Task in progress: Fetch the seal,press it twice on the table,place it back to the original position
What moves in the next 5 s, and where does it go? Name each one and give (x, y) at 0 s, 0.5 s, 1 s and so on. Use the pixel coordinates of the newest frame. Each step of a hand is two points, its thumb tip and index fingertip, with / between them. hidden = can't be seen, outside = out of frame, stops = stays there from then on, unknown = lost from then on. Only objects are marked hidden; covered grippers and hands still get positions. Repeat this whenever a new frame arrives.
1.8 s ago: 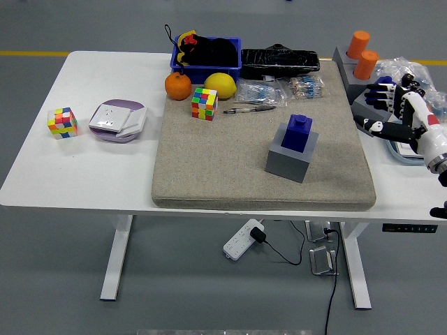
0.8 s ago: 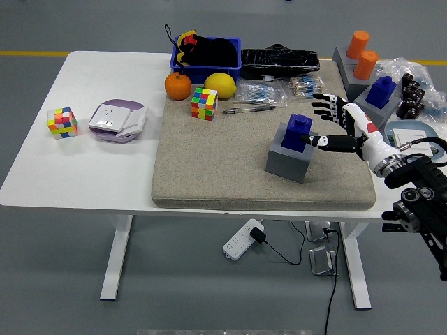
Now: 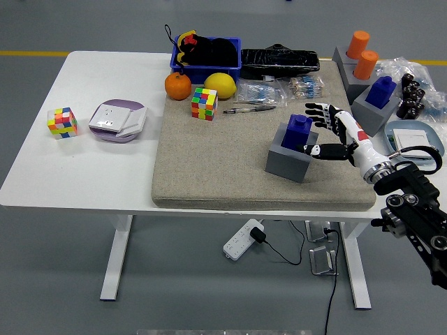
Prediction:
blue block seal: (296, 134) (296, 134) (296, 134) (296, 134) (296, 134) (296, 134) (296, 134) (296, 134) (296, 134) (296, 128) (317, 108)
black and white robot hand: (296, 147)/(307, 105) (304, 144)/(314, 102) (308, 145)/(320, 106) (312, 142)/(324, 104) (309, 140)/(320, 102) (300, 141)/(309, 104) (291, 140)/(300, 104) (292, 140)/(298, 106) (293, 139)/(296, 110) (295, 134)/(294, 107) (317, 118)/(316, 87)

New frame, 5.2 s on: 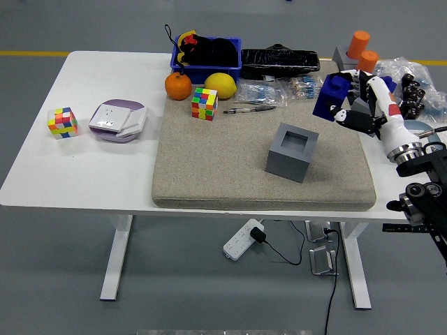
blue block seal: (331, 98) (364, 126) (350, 147) (341, 159) (340, 152) (323, 124) (305, 121) (298, 128) (296, 133) stops
black and white robot hand: (331, 108)/(330, 75) (361, 133)/(367, 104) (348, 154)/(352, 127) (339, 164)/(340, 140) (337, 156)/(339, 133) (323, 132)/(323, 103) (305, 129)/(303, 99) (296, 133)/(296, 107) (294, 137)/(293, 112) (293, 139)/(293, 114) (287, 145)/(295, 104)

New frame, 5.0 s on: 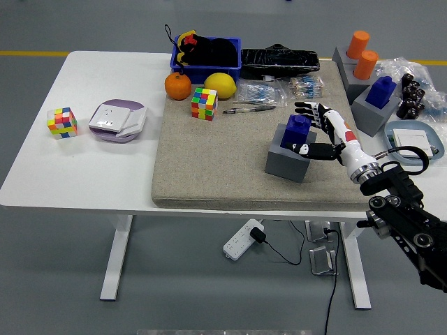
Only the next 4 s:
black and white robot hand: (287, 145)/(295, 104) (291, 135)/(302, 93) (335, 123)/(355, 78) (391, 120)/(418, 79) (419, 119)/(444, 81) (430, 113)/(446, 77) (437, 111)/(446, 76) stops

